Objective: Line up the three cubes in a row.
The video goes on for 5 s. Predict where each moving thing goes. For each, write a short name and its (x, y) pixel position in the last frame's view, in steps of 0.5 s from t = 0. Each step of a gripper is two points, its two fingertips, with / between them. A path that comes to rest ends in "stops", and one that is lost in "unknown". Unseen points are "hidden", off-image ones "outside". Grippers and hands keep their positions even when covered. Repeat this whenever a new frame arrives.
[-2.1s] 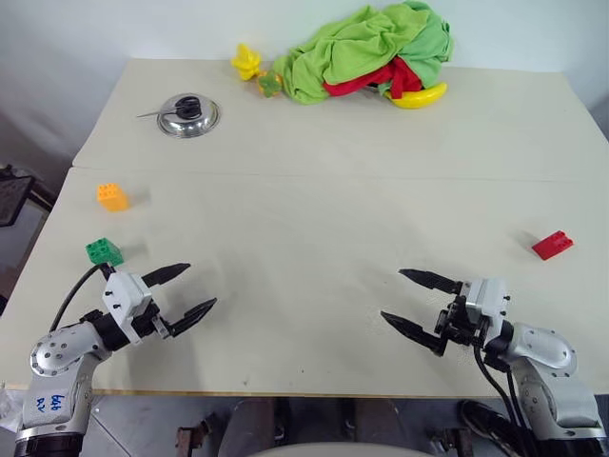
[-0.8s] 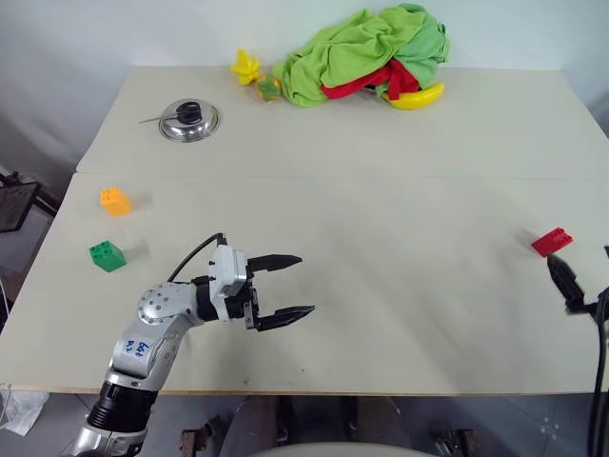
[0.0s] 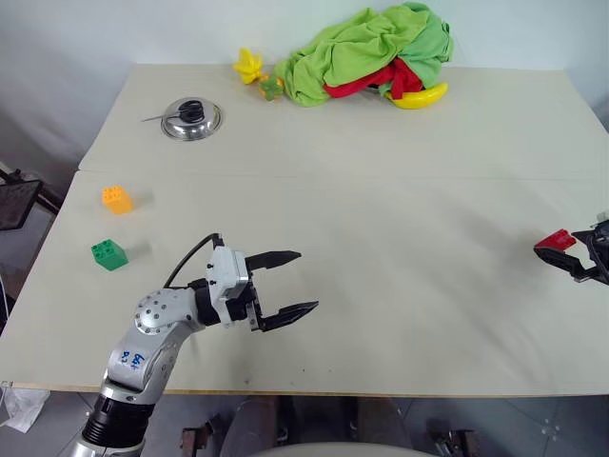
red toy block: (555, 244) (541, 242) (465, 240) (376, 251) (376, 248) (383, 250) stops
green toy block: (109, 254) (108, 255) (102, 259) (106, 255) (101, 259) (108, 253) (112, 248) (115, 241) (118, 234) (229, 236) (318, 253)
left gripper: (302, 254)/(319, 303) (294, 253)/(312, 302) (274, 255)/(289, 304) (234, 260)/(254, 304) (197, 272)/(224, 307) (62, 318)/(109, 318) (29, 301)/(81, 290) (69, 272)/(107, 264) (108, 242)/(133, 238) (223, 235)/(234, 245) (317, 245)/(315, 264)
right gripper: (556, 235)/(534, 248) (539, 235)/(523, 248) (466, 231)/(455, 251) (375, 236)/(374, 264) (376, 224)/(381, 267) (381, 238)/(377, 286) (392, 245)/(383, 294) (395, 253)/(386, 300) (398, 262)/(389, 306) (444, 276)/(424, 316) (484, 286)/(453, 322)

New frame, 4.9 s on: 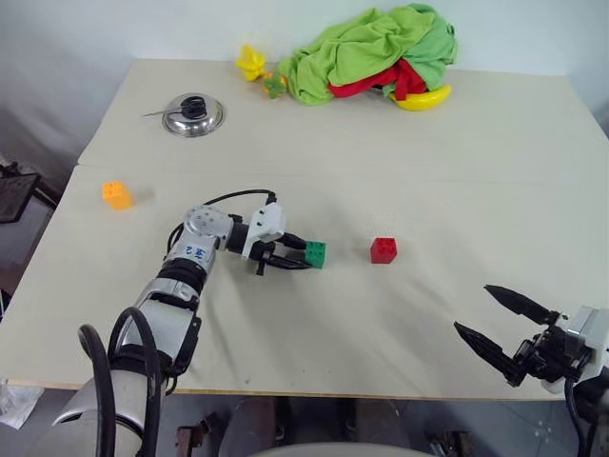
green toy block: (315, 254) (328, 246) (316, 246) (321, 246) (327, 246) stops
orange toy block: (117, 195) (124, 192) (107, 200) (112, 197) (124, 191) (115, 195) (125, 188) (202, 203) (264, 244) stops
left gripper: (315, 247)/(312, 266) (327, 239)/(325, 258) (286, 218)/(288, 257) (95, 251)/(141, 264) (56, 236)/(108, 231) (89, 192)/(137, 187) (112, 186)/(147, 180) (203, 201)/(223, 207) (280, 240)/(279, 258) (239, 246)/(244, 277) (188, 256)/(201, 296)
right gripper: (484, 287)/(454, 323) (484, 282)/(451, 317) (446, 245)/(417, 284) (379, 232)/(363, 282) (382, 223)/(364, 269) (376, 225)/(359, 272) (379, 229)/(361, 275) (410, 244)/(390, 289) (445, 262)/(422, 307) (452, 259)/(431, 305) (461, 257)/(442, 305)

